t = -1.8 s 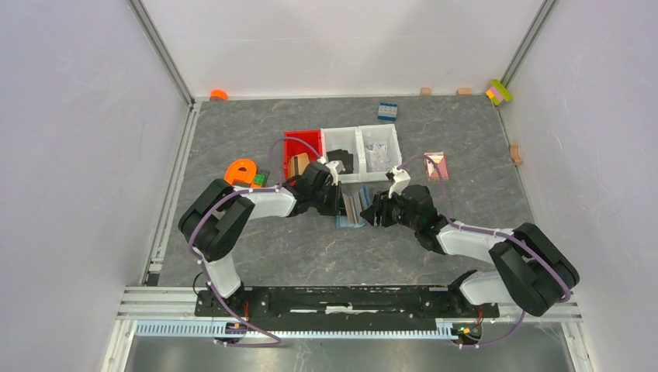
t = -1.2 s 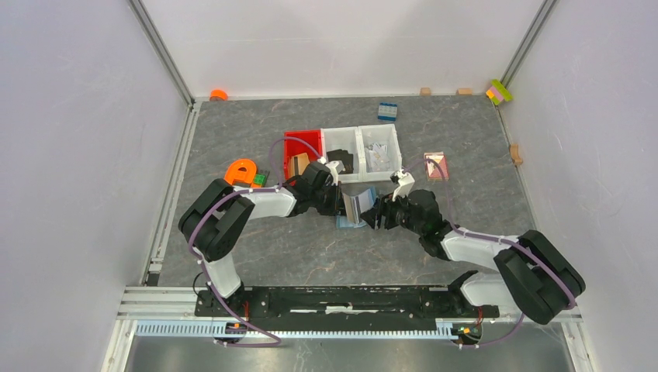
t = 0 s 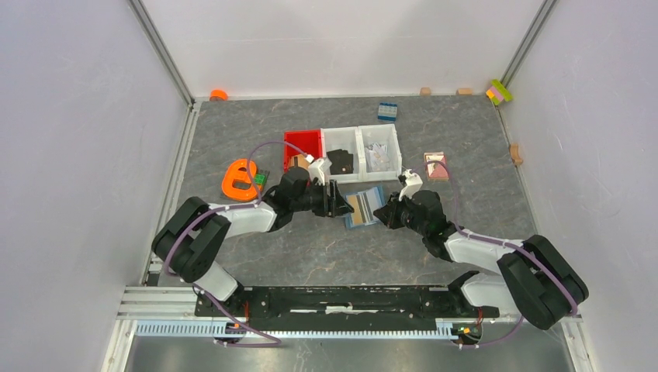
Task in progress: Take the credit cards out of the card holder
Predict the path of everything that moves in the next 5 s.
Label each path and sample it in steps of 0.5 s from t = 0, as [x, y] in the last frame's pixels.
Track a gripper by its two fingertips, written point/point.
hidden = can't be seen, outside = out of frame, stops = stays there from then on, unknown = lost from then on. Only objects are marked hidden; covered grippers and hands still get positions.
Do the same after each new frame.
blue card holder: [364, 208] [363, 207] [366, 207] [371, 207] [376, 207] [377, 207] [378, 208] [378, 208] [378, 206] stops
tan credit card with black stripe: [356, 210] [353, 209] [356, 209] [360, 209] [363, 209] [365, 210] [366, 211] [367, 211] [373, 208] stops
robot's left gripper: [342, 208]/[353, 210] [349, 213]/[349, 213] [348, 211]/[348, 211] [357, 212]/[357, 212] stops
robot's right gripper: [375, 211]/[377, 211] [373, 211]/[374, 211] [383, 203]/[395, 201] [372, 209]/[377, 207] [377, 202]/[379, 201] [374, 203]/[375, 202] [374, 206]/[374, 206] [374, 206]/[374, 206] [384, 202]/[384, 202] [377, 206]/[379, 204] [375, 204]/[375, 204]

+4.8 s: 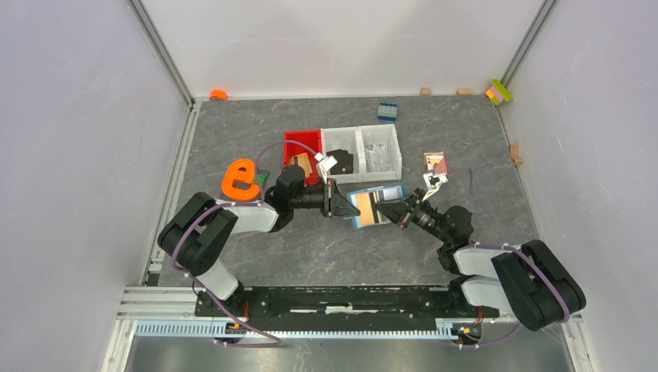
blue card holder: [376, 206] [369, 204] [363, 208] stops
tan credit card with black stripe: [368, 209] [379, 204] [375, 206] [371, 208] [367, 214] [364, 212] [361, 207] [359, 203] [356, 199] [353, 195] [351, 191]
robot's left gripper: [360, 212]/[360, 212] [356, 210]/[356, 210] [340, 209]/[350, 210] [347, 201]/[353, 205] [361, 211]/[362, 213] [357, 209]/[357, 209] [332, 183]/[332, 183] [304, 150]/[304, 150] [296, 149]/[307, 149] [302, 158]/[316, 160] [301, 159]/[302, 159]
robot's right gripper: [374, 204]/[374, 204] [386, 199]/[386, 199] [385, 203]/[385, 203] [378, 204]/[378, 204] [374, 208]/[374, 208] [374, 208]/[377, 205] [389, 202]/[394, 201] stops

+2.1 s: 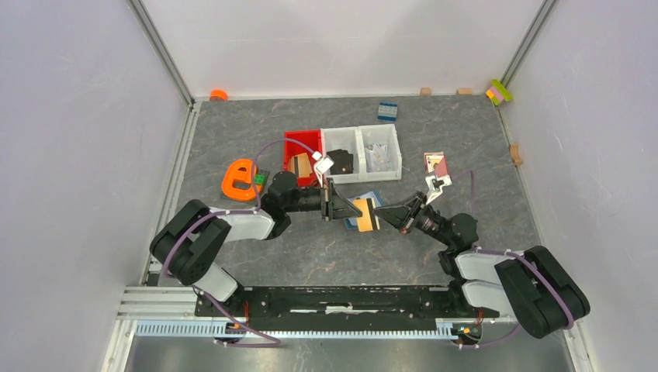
tan credit card with black stripe: [366, 215] [363, 211] [361, 206] [358, 202] [355, 198] [353, 194] [350, 190] [347, 186] [344, 182] [342, 177] [339, 173]
robot's left gripper: [362, 212]/[362, 213] [355, 205]/[355, 205] [319, 175]/[319, 175] [306, 151]/[306, 151] [294, 148]/[305, 148] [308, 165]/[322, 168] [307, 155]/[307, 155] [315, 157]/[315, 157] [311, 157]/[311, 157] [319, 163]/[319, 163] [316, 157]/[316, 157]
robot's right gripper: [373, 209]/[373, 209] [378, 204]/[382, 201] [390, 202]/[396, 201] stops

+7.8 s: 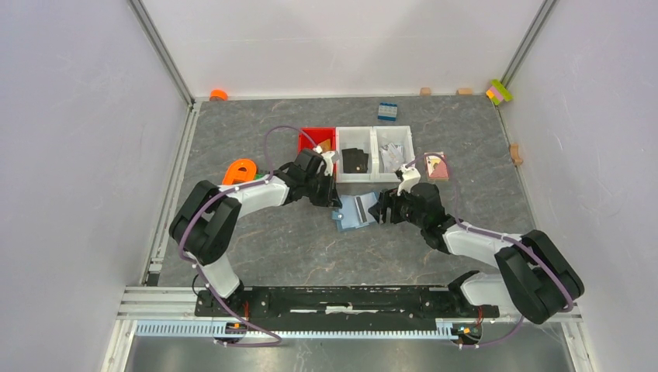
robot's left gripper: [341, 206]/[341, 206] [344, 205]/[344, 205] [343, 205]/[343, 205] [343, 207]/[343, 207] [340, 201]/[340, 201] [329, 200]/[337, 203] [354, 210]/[358, 212] [356, 201]/[359, 203] stops
robot's right gripper: [371, 209]/[389, 204] [374, 210]/[397, 206] [371, 212]/[382, 209] [368, 214]/[372, 213] [371, 208]/[372, 208] [377, 208]/[379, 208] [373, 210]/[374, 209] stops

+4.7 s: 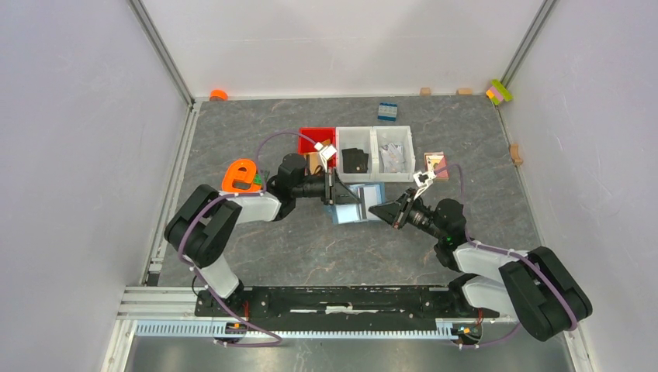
blue card holder: [358, 203] [358, 213] [358, 222] [359, 221] [360, 221] [360, 221] [360, 220] [361, 218] [363, 216] [359, 214] [354, 213]
robot's left gripper: [361, 201]/[361, 201] [361, 203]/[361, 203] [354, 206]/[354, 206] [333, 202]/[342, 202] [326, 209]/[337, 211] [331, 212]/[341, 214] [334, 214]/[344, 216] [334, 213]/[334, 213] [344, 209]/[344, 209] [337, 211]/[337, 211] [330, 210]/[330, 210]
robot's right gripper: [369, 208]/[370, 207] [368, 211]/[371, 209] [370, 210]/[375, 207] [375, 209]/[394, 207] [374, 216]/[393, 214] [372, 220]/[381, 219] [371, 221]/[380, 219] [367, 221]/[380, 219] [357, 221]/[373, 216] [358, 220]/[370, 216] [362, 217]/[367, 216]

